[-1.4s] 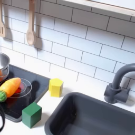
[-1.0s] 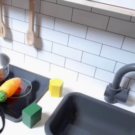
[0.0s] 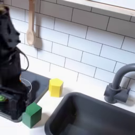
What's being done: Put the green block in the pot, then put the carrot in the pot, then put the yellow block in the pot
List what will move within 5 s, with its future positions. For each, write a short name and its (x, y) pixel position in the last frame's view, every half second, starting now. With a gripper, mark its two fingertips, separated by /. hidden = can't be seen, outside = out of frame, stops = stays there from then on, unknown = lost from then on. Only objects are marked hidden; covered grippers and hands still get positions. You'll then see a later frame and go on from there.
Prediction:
green block: (32, 115) (32, 115) (32, 115) (32, 115) (32, 115) (32, 115) (32, 115) (32, 117) (32, 119) hidden hidden
gripper: outside/(18, 117) (14, 106)/(32, 115) (19, 110)/(37, 118) (19, 117)/(35, 126) (16, 116)/(32, 124) (20, 113)/(34, 122) (26, 112)/(39, 123) (26, 116)/(38, 127) (28, 121)/(35, 127) (16, 104)/(24, 109) outside/(1, 86)

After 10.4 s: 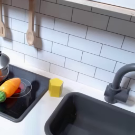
gripper: outside outside outside outside/(6, 71) outside/(8, 80) outside/(7, 88) outside/(9, 91) outside/(9, 92) outside/(10, 91) outside/(8, 91) outside/(12, 95)

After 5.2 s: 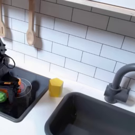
orange toy carrot: (10, 89) (12, 90) (14, 88) (16, 86) (15, 81) hidden hidden hidden hidden hidden hidden
gripper: outside/(13, 98) (3, 100)/(14, 101) (4, 100)/(14, 101) (9, 97)/(19, 98) (6, 87)/(17, 89) outside outside outside outside outside outside

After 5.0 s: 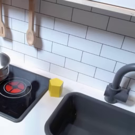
gripper: outside outside outside outside (3, 71)/(22, 73) (19, 70)/(38, 72) (27, 71)/(45, 73) (28, 73)/(46, 75) (29, 73)/(47, 75) (38, 76)/(55, 77) (43, 74)/(60, 75)

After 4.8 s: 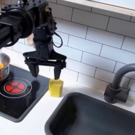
yellow pentagonal block: (56, 88) (56, 88) (56, 88) (56, 88) (56, 88) (56, 88) (57, 88) (56, 87) (55, 85) (48, 80) (37, 72)
gripper: (39, 74)/(57, 75) (46, 76)/(63, 78) (46, 80)/(62, 82) (44, 86)/(60, 88) (47, 90)/(63, 93) (48, 91)/(64, 94) (50, 88)/(66, 91) (53, 88)/(64, 90) (52, 88)/(64, 90) (42, 79)/(55, 80) (32, 71)/(45, 72)

